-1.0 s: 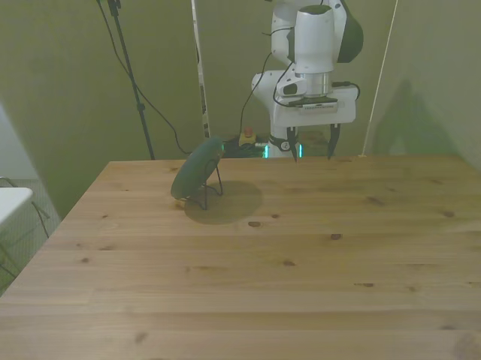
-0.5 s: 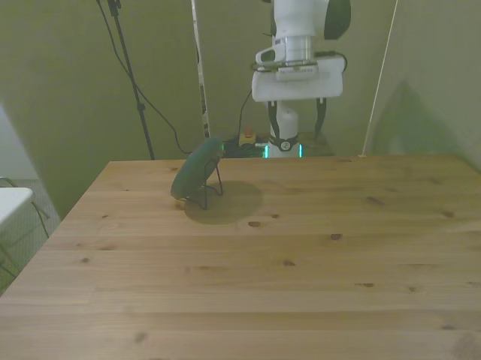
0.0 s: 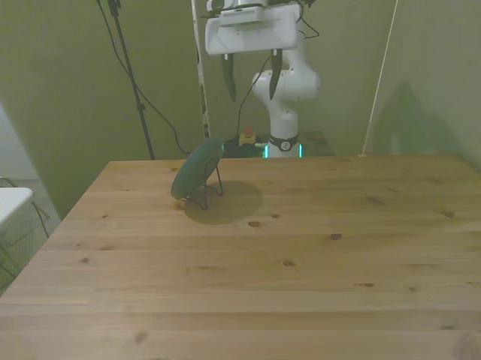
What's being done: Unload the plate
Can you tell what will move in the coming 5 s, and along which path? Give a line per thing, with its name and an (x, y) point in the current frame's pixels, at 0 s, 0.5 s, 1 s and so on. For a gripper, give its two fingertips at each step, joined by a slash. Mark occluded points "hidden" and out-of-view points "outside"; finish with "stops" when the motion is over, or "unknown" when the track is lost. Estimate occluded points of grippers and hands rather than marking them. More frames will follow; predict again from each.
green plate: (197, 168) (197, 168) (197, 168) (197, 168) (197, 168) (197, 168) (197, 169) (199, 171) (191, 165) (180, 139) (154, 143)
gripper: (233, 99)/(268, 97) (192, 97)/(221, 97) (179, 120)/(206, 115) (184, 131)/(209, 123) (193, 146)/(220, 139) (202, 150)/(230, 143) (205, 149)/(228, 144) (211, 148)/(220, 146) (214, 145)/(215, 145) (208, 125)/(208, 125) (183, 104)/(183, 104)

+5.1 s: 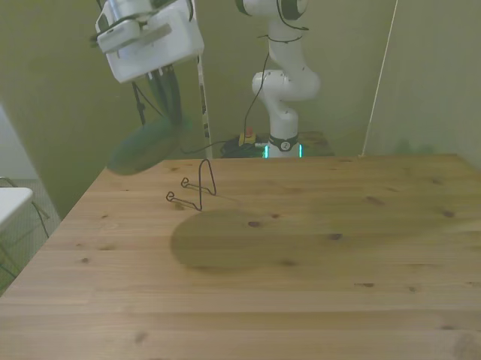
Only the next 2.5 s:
green plate: (148, 146) (130, 193) (111, 223) (131, 235) (143, 215) (130, 213)
gripper: (177, 119)/(178, 119) (156, 191)/(156, 191) (139, 216)/(139, 216) (154, 230)/(154, 230) (162, 224)/(162, 224) (140, 218)/(140, 218)

